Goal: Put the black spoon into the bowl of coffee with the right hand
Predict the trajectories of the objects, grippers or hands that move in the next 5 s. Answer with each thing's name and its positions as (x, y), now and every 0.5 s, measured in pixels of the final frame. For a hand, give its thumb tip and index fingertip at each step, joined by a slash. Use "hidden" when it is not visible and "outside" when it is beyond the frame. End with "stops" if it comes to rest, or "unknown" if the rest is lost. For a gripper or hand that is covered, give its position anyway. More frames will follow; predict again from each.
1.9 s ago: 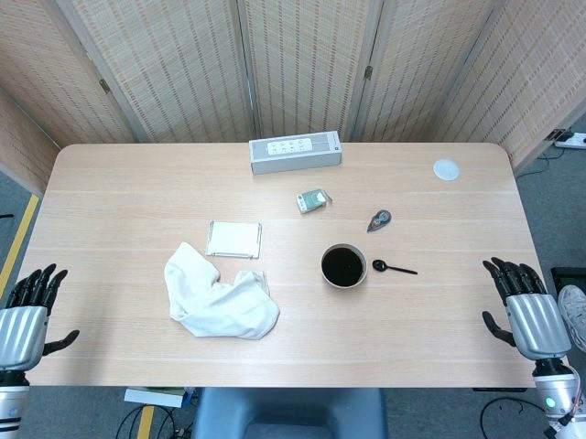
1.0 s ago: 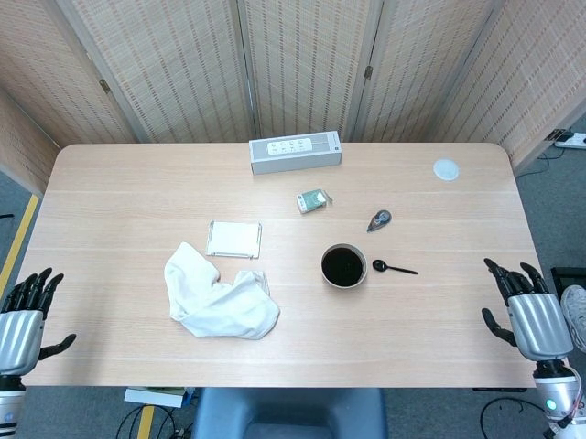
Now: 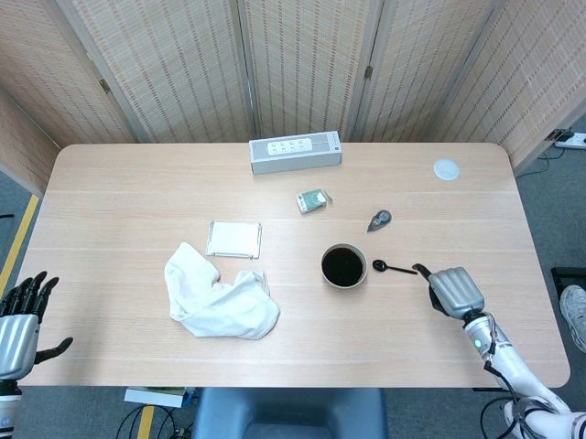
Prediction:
black spoon: (392, 268) (392, 268) (390, 266) (382, 261) (380, 264) (379, 268) (388, 273) (397, 277) (397, 277) (401, 283) (402, 287)
left hand: (71, 338)/(58, 278) (68, 340)/(53, 280) (64, 341)/(48, 281) (63, 342)/(48, 282) (64, 343)/(49, 283) (63, 345)/(47, 285) stops
right hand: (431, 288)/(413, 267) (406, 282)/(390, 265) (392, 280)/(378, 267) (396, 287)/(378, 272) (405, 290)/(386, 275) (408, 293)/(389, 278) (419, 294)/(400, 279) (430, 292)/(412, 278) (429, 295)/(411, 279) (432, 296)/(414, 281) (428, 293)/(410, 277)

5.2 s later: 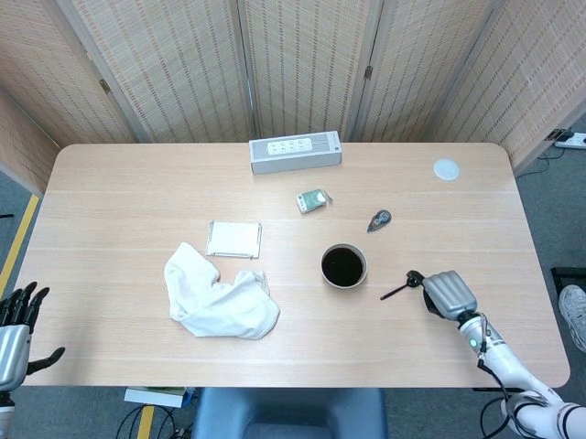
right hand: (425, 291)/(407, 274) (416, 288)/(396, 271) (414, 291)/(396, 276) (412, 300)/(395, 279) (411, 310)/(396, 279) (403, 301)/(389, 279) (396, 295)/(384, 280) (394, 293)/(382, 280) (392, 292)/(382, 281) (393, 290)/(384, 280) (396, 287)/(388, 276)

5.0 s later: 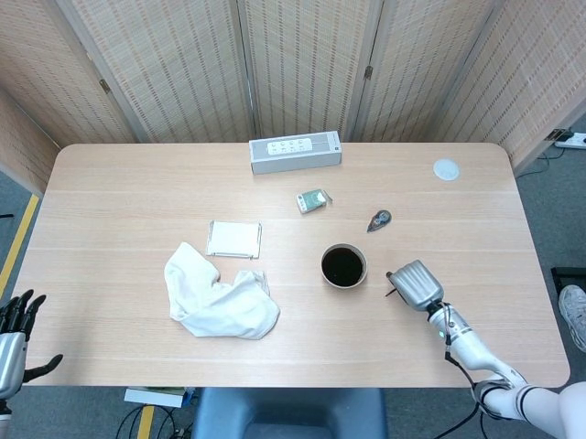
black spoon: (404, 284) (397, 269) (362, 262) (340, 258) (333, 262) (346, 266) (339, 259) (344, 267) (345, 261) (340, 264) (342, 268)
right hand: (396, 287)/(388, 276) (390, 274)/(386, 265) (354, 265)/(350, 258) (332, 260)/(327, 253) (324, 265)/(320, 259) (338, 269)/(333, 262) (330, 261)/(325, 254) (335, 269)/(331, 262) (337, 263)/(333, 257) (331, 266)/(327, 259) (337, 272)/(331, 259)

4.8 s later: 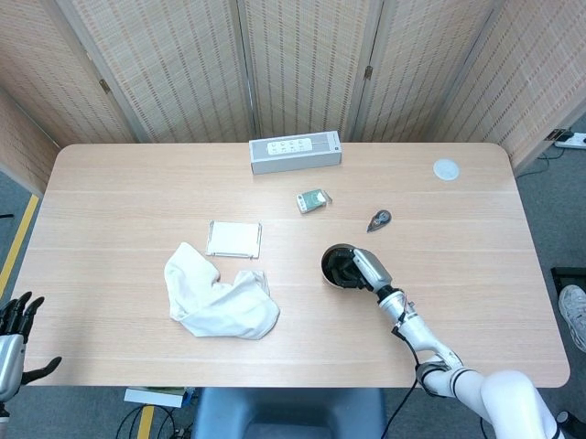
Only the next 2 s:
left hand: (60, 358)/(43, 297) (63, 356)/(46, 295) (62, 352)/(44, 292) (76, 345)/(59, 285) (94, 338)/(83, 278)
right hand: (338, 272)/(333, 264) (337, 272)/(329, 251) (359, 272)/(349, 240) (425, 281)/(416, 244) (482, 313)/(482, 261)

